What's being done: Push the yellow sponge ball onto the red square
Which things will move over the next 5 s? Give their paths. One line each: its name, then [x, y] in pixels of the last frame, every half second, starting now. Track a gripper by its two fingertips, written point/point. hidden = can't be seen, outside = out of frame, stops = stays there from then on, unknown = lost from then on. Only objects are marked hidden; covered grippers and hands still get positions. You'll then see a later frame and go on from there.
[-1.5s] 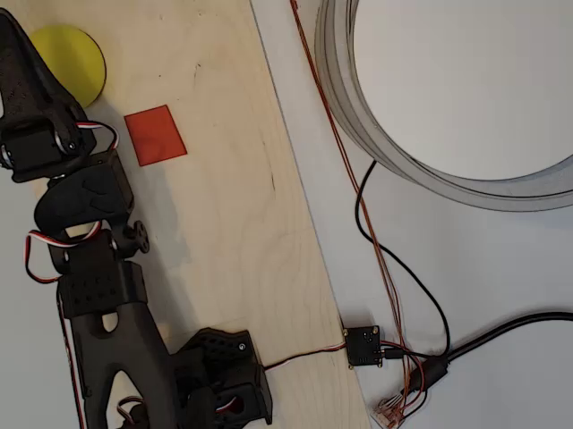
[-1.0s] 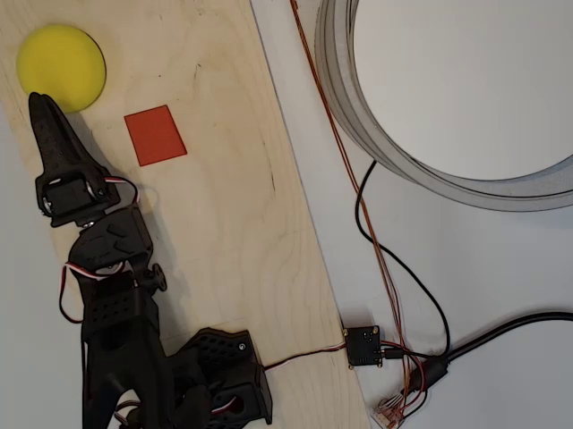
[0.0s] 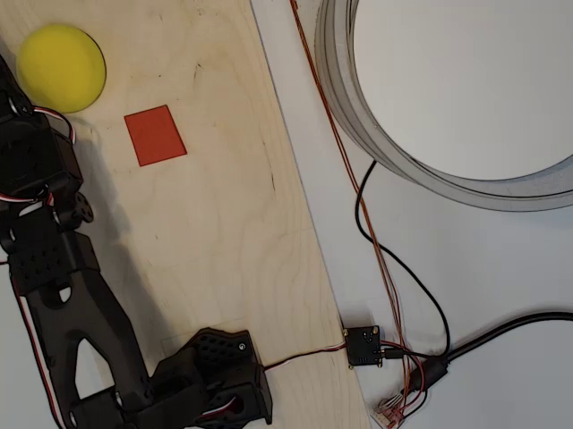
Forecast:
yellow sponge ball: [61, 68] [61, 68] [61, 68] [61, 68] [62, 70] [69, 86] [81, 109] [92, 131] [101, 149] [105, 153] [105, 153]
gripper: outside outside outside [3, 30]/outside [15, 28]/outside [33, 54]/[20, 13] [47, 81]/[35, 42] [60, 104]/[49, 67] [70, 123]/[60, 86] [64, 110]/[46, 71] [7, 114]/outside

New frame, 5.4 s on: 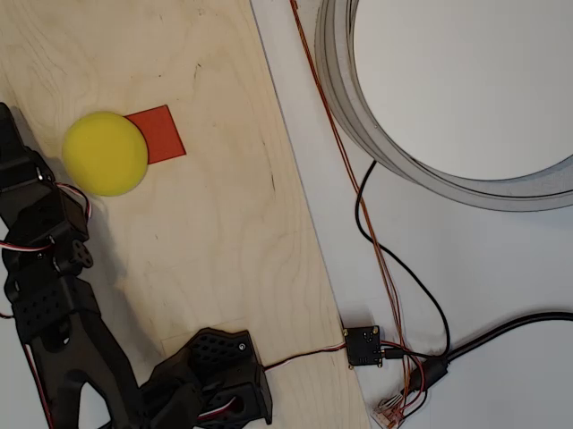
yellow sponge ball: [105, 153] [105, 153] [105, 153] [105, 153] [116, 148] [127, 142] [137, 137] [140, 136] [145, 132] stops
gripper: [20, 144]/[2, 106] [33, 157]/[16, 122] [36, 167]/[19, 134] [58, 168]/[45, 134] [71, 162]/[58, 129] [83, 157]/[70, 125] [89, 152]/[76, 120] [97, 147]/[87, 116] [102, 143]/[92, 113] [103, 142]/[93, 112] [61, 123]/[46, 98]

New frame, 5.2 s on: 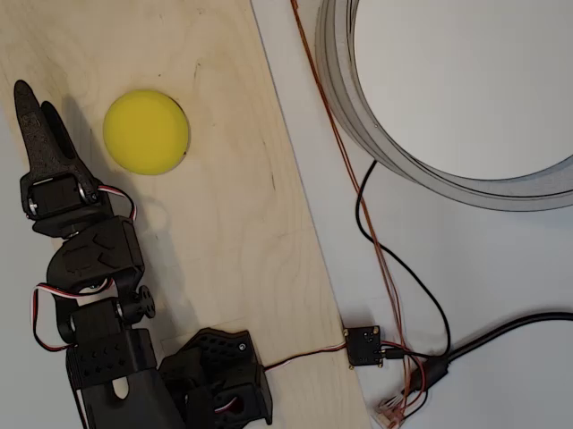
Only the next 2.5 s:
gripper: [42, 97]/[23, 77] [24, 76]/outside [24, 66]/[24, 66] [12, 78]/outside [41, 73]/[41, 73] [8, 88]/outside

